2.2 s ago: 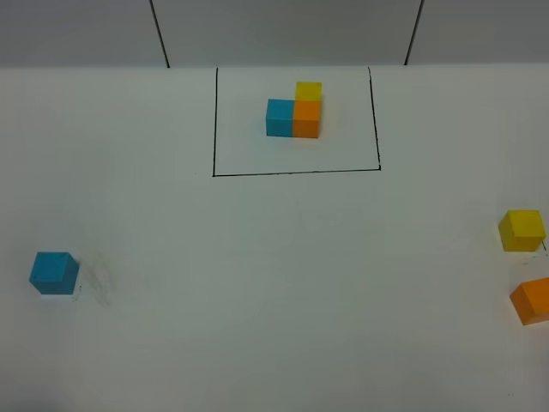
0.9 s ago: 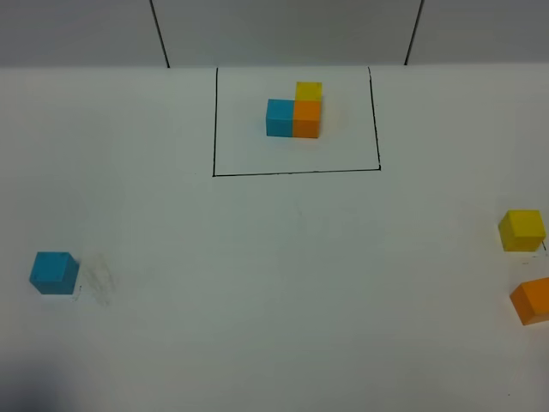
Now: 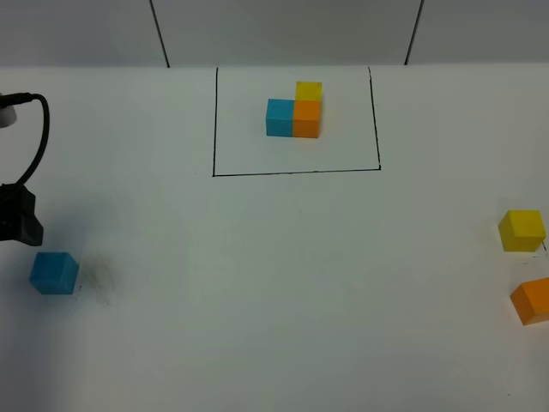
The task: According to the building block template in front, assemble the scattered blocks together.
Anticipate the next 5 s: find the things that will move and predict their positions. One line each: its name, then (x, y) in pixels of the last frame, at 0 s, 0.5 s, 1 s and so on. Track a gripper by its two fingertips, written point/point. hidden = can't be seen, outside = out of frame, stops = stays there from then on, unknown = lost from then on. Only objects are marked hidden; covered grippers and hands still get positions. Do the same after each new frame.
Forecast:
blue block: (54, 273) (54, 273) (54, 273) (54, 273) (55, 270) (90, 252) (231, 219) (284, 234) (283, 250) (283, 256) (284, 257)
left gripper: (36, 244)/(0, 245) (62, 253)/(1, 256) (89, 264)/(22, 269) (83, 265)/(15, 270) (85, 276)/(24, 278) (103, 264)/(72, 249) (221, 253)/(232, 208) (276, 266)/(281, 222) (273, 279)/(279, 236) (273, 283)/(279, 232) (267, 215)/(267, 168)

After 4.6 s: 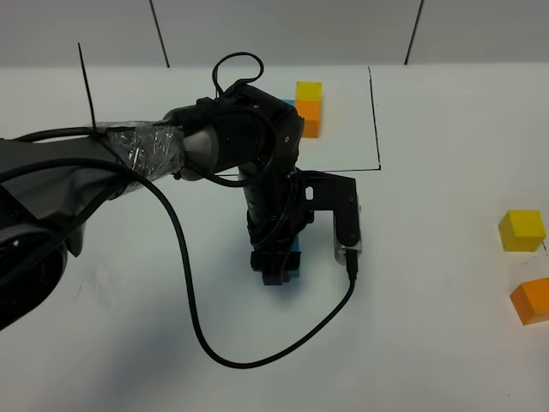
left gripper: (274, 283)/(280, 227) (265, 192)/(262, 148) outside outside outside outside outside outside outside outside outside

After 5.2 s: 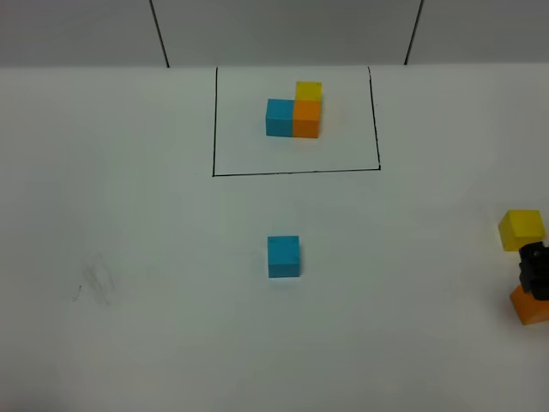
orange block: (534, 301) (534, 301) (534, 301) (538, 301) (468, 279) (413, 267) (365, 258) (331, 252) (317, 252) stops
right gripper: (530, 293)/(547, 280) (514, 300)/(547, 287) (509, 309)/(547, 295) (522, 310)/(547, 295) (458, 302)/(473, 268) (410, 293)/(416, 255) (370, 285)/(366, 246) (339, 280)/(331, 240) (327, 281)/(319, 240) (325, 285)/(318, 244) (320, 285)/(315, 238)

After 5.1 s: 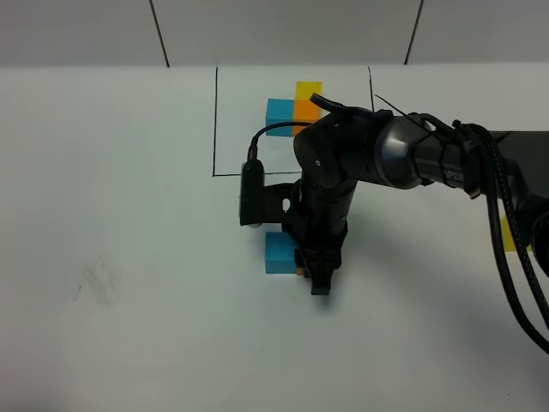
yellow block: (522, 230) (522, 230) (522, 230) (522, 230) (522, 230) (524, 230) (467, 203) (396, 171) (344, 187) (316, 201) (315, 217)
right gripper: (318, 285)/(315, 237) (329, 282)/(329, 220) (467, 194)/(519, 177) (507, 202)/(547, 195) (495, 234)/(547, 227) (505, 236)/(547, 229) (449, 206)/(490, 204) (376, 172)/(418, 176) (324, 190)/(364, 191) (297, 205)/(334, 206) (296, 218)/(333, 220)

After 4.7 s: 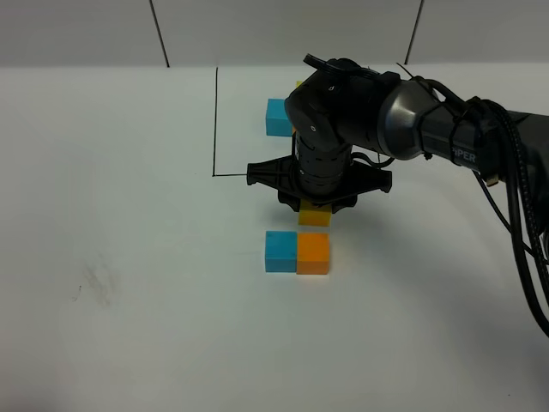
yellow block: (315, 207) (315, 223) (316, 229) stops
right gripper: (296, 209)/(334, 211) (296, 223)/(333, 224) (297, 233)/(335, 236) (297, 233)/(334, 237) (291, 229)/(345, 229) (316, 143)/(389, 138) outside outside outside outside outside

